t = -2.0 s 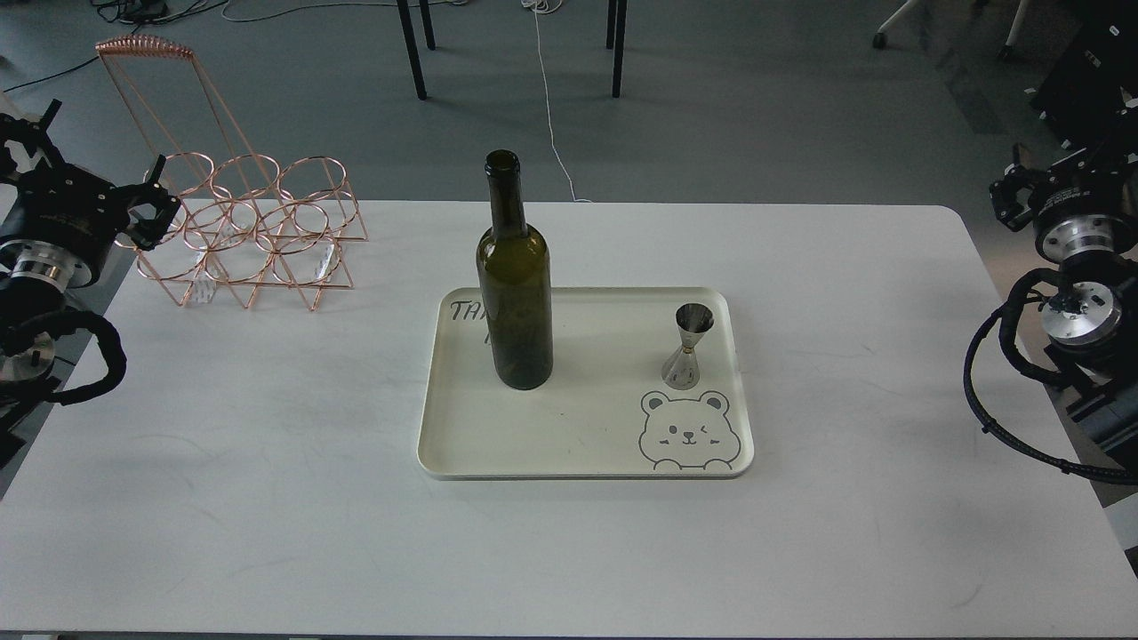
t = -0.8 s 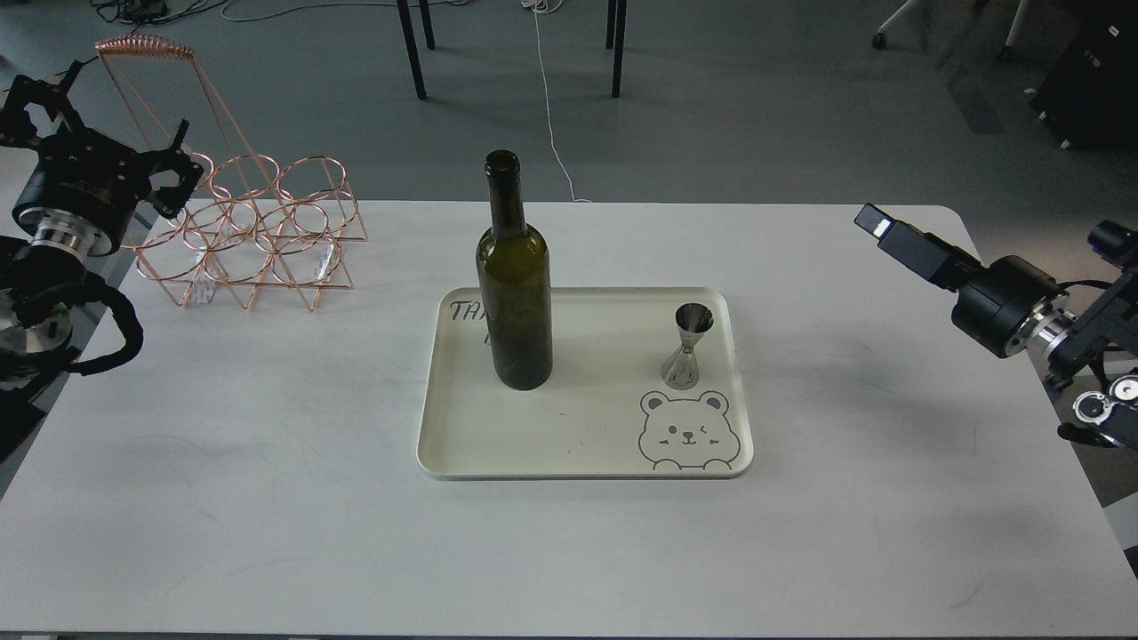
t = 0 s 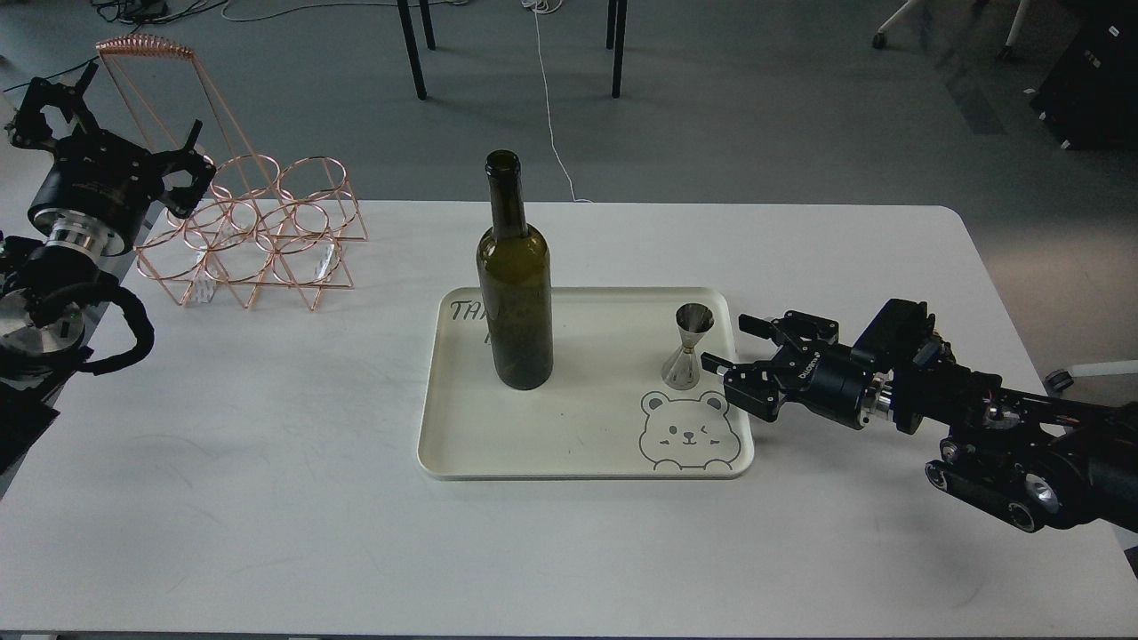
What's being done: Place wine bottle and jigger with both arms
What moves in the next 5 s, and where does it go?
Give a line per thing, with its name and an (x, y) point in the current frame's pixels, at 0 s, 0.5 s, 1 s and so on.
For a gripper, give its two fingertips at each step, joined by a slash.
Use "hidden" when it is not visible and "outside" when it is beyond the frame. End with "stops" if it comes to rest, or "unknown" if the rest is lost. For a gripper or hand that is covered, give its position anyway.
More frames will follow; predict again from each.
steel jigger: (688, 347) (688, 347) (688, 343) (692, 331) (787, 264) (829, 295) (871, 326) (891, 340) stops
robot's left gripper: (90, 71)/(188, 119) (78, 69)/(177, 117) (74, 64)/(173, 112) (69, 60)/(169, 109) (38, 45)/(143, 97) (34, 26)/(142, 83) (24, 18)/(135, 76) (10, 8)/(123, 69) outside/(122, 52) outside/(177, 39) (376, 101)/(342, 122)
robot's right gripper: (701, 360)/(731, 330) (671, 348)/(687, 331) (675, 344)/(682, 337) (679, 334)/(681, 332) (776, 258)/(779, 257) (874, 311)/(880, 309) (873, 328)/(890, 323) (875, 335)/(911, 326) (965, 334)/(1024, 325) (1069, 51)/(1102, 92) outside/(1036, 48)

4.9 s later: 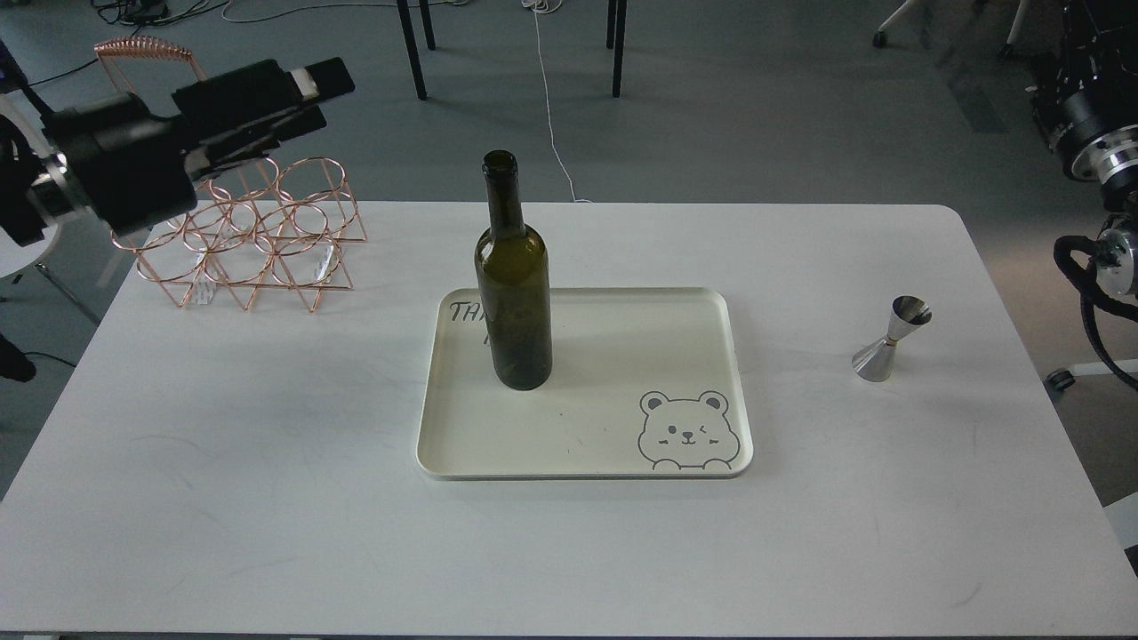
dark green wine bottle: (516, 284) (516, 284) (516, 284) (516, 284) (516, 284) (508, 272) (358, 123) (260, 116) (244, 128) (273, 173) (274, 182)
robot's left gripper: (338, 62)/(316, 104) (466, 212)/(412, 167) (521, 191)/(462, 155) (536, 204)/(487, 169) (553, 209)/(514, 183) (532, 190)/(522, 183) outside outside outside (270, 69)/(244, 60) (268, 63)/(198, 58)
robot's right gripper: outside/(1037, 52) outside/(1040, 28) stops

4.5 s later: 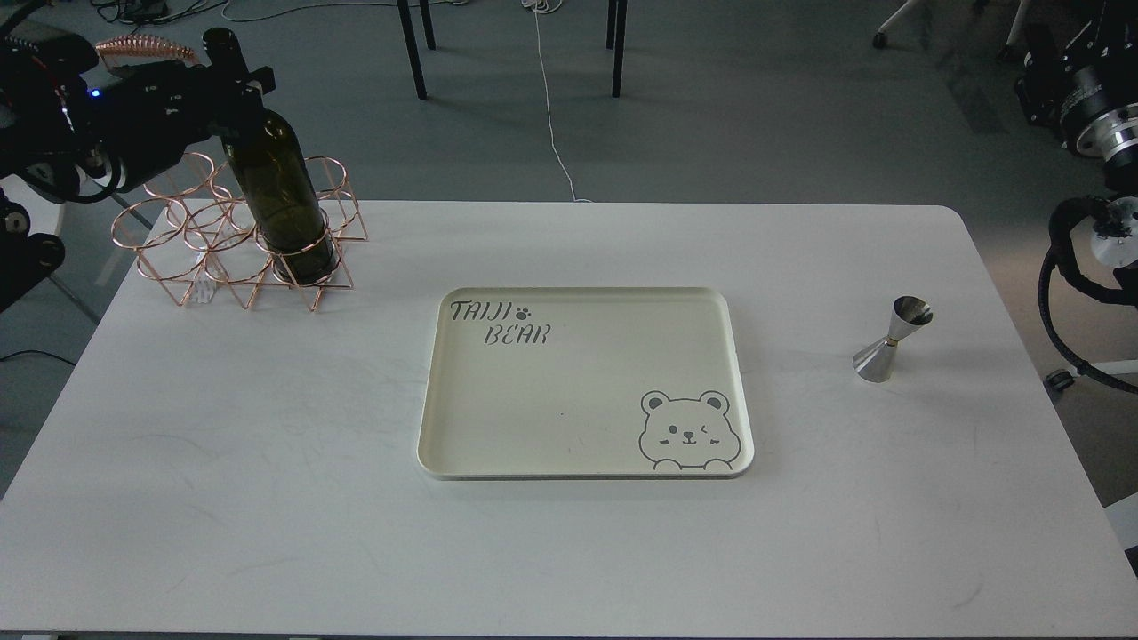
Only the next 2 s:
dark green wine bottle: (274, 174) (274, 183) (274, 191) stops
robot's left gripper: (271, 70)/(244, 61) (267, 61)/(197, 57) outside/(59, 13) outside/(71, 82) outside/(92, 154)
robot's right gripper: outside/(1036, 20) outside/(1038, 24) outside/(1094, 44) outside/(1110, 106) outside/(1080, 158)

